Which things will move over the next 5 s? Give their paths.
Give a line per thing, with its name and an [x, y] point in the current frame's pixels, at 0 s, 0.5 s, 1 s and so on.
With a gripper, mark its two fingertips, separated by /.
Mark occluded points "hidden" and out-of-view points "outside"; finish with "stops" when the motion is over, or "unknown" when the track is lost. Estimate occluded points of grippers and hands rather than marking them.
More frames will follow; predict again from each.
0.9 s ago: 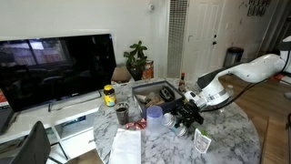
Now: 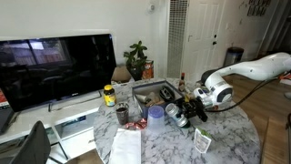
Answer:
silver can with pale blue label: [177, 115] [174, 110] [171, 113] [169, 113] [170, 114] [168, 114] [167, 113] [168, 115] [168, 117] stops
translucent container with purple lid: [156, 120] [156, 120] [155, 121] [154, 122] [154, 122] [153, 124] [153, 124] stops
gripper: [172, 110]/[177, 117] [170, 105]/[175, 112] [167, 108]/[171, 115] [165, 107]/[170, 116] [164, 108]/[168, 116] [162, 109]/[167, 115] [162, 108]/[166, 115] [162, 108]/[167, 114] [162, 110]/[169, 118] [161, 107]/[168, 115] [162, 98]/[170, 106]

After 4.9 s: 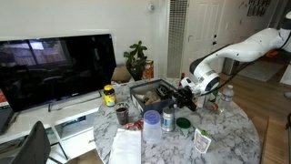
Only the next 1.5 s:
gripper: [161, 100]/[170, 108] [163, 93]/[171, 99] [164, 88]/[171, 93] [170, 94]/[175, 99]

